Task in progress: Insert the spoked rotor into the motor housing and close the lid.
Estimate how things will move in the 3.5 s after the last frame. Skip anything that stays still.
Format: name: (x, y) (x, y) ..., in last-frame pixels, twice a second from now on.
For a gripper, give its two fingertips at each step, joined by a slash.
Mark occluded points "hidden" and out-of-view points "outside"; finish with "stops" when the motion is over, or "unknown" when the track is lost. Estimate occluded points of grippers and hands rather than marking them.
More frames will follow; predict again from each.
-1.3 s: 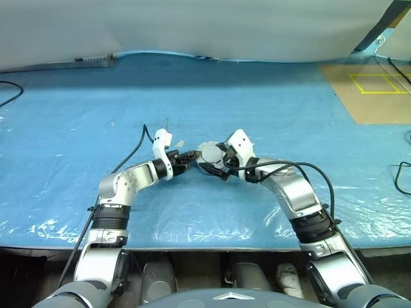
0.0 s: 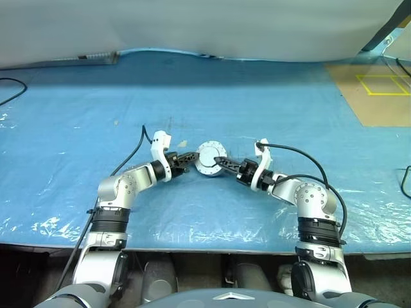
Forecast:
round silver motor housing: (211, 158) (213, 154) (216, 148) (214, 142) (205, 141) (199, 141) (190, 129) (185, 121)
left gripper: (199, 153)/(195, 158) (194, 145)/(192, 154) (188, 136)/(187, 149) (187, 130)/(187, 146) (195, 131)/(191, 147) (201, 132)/(195, 148) (193, 121)/(188, 134) (189, 113)/(184, 124)
right gripper: (215, 158)/(218, 166) (217, 154)/(221, 163) (220, 147)/(224, 158) (219, 140)/(222, 153) (211, 140)/(215, 152) (204, 140)/(209, 151) (216, 150)/(231, 148) (224, 158)/(248, 145)

